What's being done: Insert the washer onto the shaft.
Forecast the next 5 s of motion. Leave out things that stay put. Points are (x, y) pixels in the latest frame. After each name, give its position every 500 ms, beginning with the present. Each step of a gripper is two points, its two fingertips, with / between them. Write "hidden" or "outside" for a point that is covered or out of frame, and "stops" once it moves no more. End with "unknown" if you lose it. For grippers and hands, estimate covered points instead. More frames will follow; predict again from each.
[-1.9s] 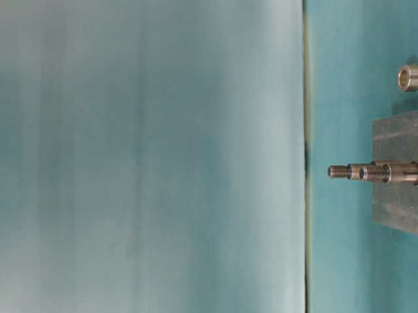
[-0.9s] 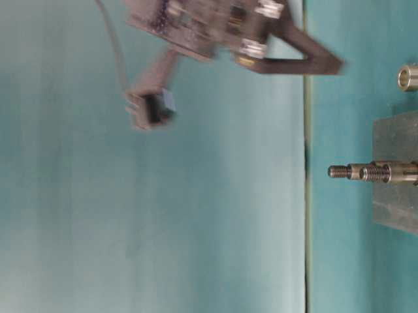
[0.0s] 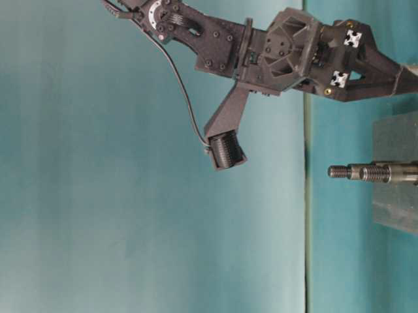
small metal sleeve washer: (409, 78) (409, 78) (407, 81) (377, 112) (347, 143) (327, 169) (349, 170) (368, 171) stops
robot's right gripper: (415, 91)/(381, 87) outside/(390, 80) (413, 89)/(398, 87) (340, 118)/(330, 115) (304, 170)/(296, 164) (329, 177)/(319, 171) (341, 176)/(331, 171) (343, 175)/(319, 159) (329, 107)/(306, 101) outside/(385, 72) outside

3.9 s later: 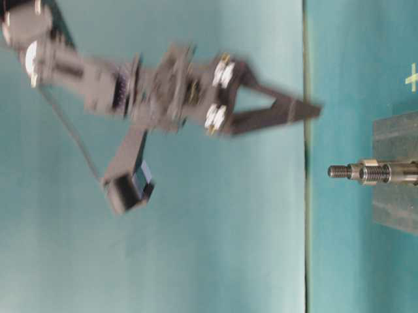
large metal sleeve washer: hidden hidden hidden hidden hidden (350, 93) (332, 159) (340, 163) (348, 167) (355, 171) (356, 171)
robot's right gripper: (314, 122)/(294, 114) (416, 76)/(376, 79) outside outside outside (364, 91)/(351, 89) (338, 167)/(326, 162) (347, 179)/(335, 174) (358, 185)/(344, 180) (362, 181)/(348, 176) (362, 179)/(348, 174)

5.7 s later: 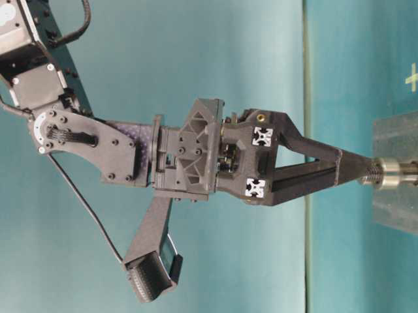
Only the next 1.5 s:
large metal sleeve washer: (386, 173) (410, 173) stops
robot's right gripper: (368, 173)/(344, 164) (356, 168)/(334, 160) (337, 167)/(318, 159) (375, 179)/(344, 164)

